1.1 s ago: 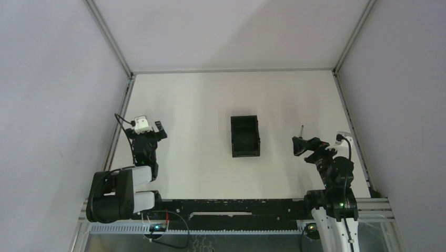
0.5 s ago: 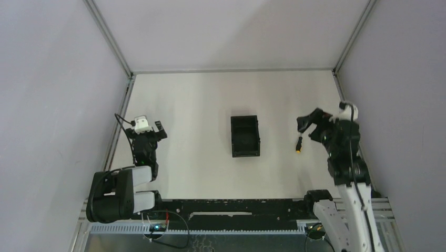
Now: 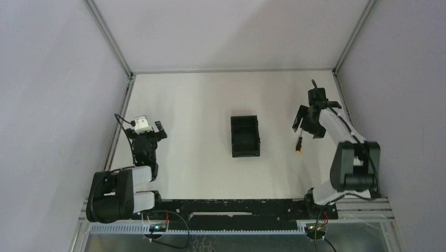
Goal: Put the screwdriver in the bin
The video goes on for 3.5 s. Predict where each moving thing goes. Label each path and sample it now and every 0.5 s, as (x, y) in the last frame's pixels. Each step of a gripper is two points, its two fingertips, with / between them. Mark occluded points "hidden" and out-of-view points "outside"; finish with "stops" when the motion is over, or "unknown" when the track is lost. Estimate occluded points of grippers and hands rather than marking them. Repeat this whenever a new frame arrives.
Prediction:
black and yellow screwdriver: (300, 140) (302, 134) (310, 116) (261, 120) (247, 136) (246, 140) stops
right gripper: (294, 130)/(314, 138) (298, 136)/(305, 138) (307, 120)/(312, 121) (258, 122)/(264, 122) (244, 136)/(250, 134) (242, 139)/(251, 136) (253, 141)/(265, 140) (275, 147)/(287, 150)

